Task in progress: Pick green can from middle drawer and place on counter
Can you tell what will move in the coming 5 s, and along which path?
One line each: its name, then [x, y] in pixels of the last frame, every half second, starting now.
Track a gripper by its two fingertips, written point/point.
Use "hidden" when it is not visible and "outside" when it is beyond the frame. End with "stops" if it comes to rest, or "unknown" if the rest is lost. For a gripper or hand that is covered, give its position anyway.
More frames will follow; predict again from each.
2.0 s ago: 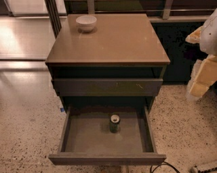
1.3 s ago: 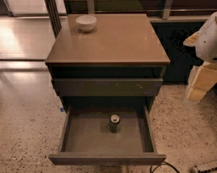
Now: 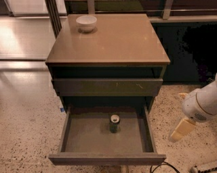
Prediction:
robot gripper: [172, 140]/[179, 94] [169, 141]/[177, 98] [166, 144]/[174, 103] [157, 146]/[163, 107] [148, 148]/[152, 112] [140, 149]/[143, 115] [134, 148]/[138, 115] [128, 145]/[134, 113] [125, 144]/[133, 112] [121, 144]/[127, 113] [116, 143]/[124, 113]

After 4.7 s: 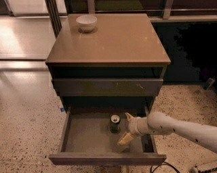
green can: [115, 124] [115, 124] [115, 124] [113, 123] [112, 123] [112, 123] [112, 123] [111, 123] [111, 124] stops
robot gripper: [119, 144]/[126, 113] [115, 143]/[123, 113] [112, 142]/[122, 113] [108, 141]/[118, 113] [106, 139]/[116, 112] [106, 137]/[116, 110] [105, 137]/[115, 109] [105, 137]/[113, 111] [105, 133]/[111, 113] [104, 130]/[110, 115] [104, 129]/[110, 116]

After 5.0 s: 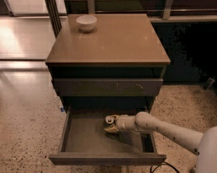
green can: [110, 125] [111, 122] [111, 119] [112, 115] [113, 104] [113, 103] [112, 95] [111, 81] [111, 63] [110, 58] [106, 43]
robot gripper: [104, 129]/[110, 116] [105, 127]/[110, 113] [105, 124]/[111, 110] [105, 120]/[111, 106] [106, 110]/[113, 95] [106, 109]/[113, 94] [105, 101]/[113, 84] [104, 86]/[113, 69] [104, 68]/[114, 51] [103, 63]/[113, 46] [99, 49]/[109, 30]

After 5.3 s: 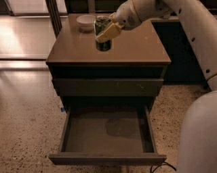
green can: [103, 33] [99, 28] [98, 27] [98, 30] [97, 35] [97, 40] [98, 44] stops
robot gripper: [96, 39]/[106, 19] [93, 34]/[102, 14] [92, 33]/[101, 14] [92, 35]/[101, 17] [92, 40]/[100, 22] [92, 45]/[100, 27] [93, 48]/[101, 31] [93, 48]/[101, 31] [93, 48]/[101, 31] [94, 49]/[101, 31] [97, 54]/[101, 29]

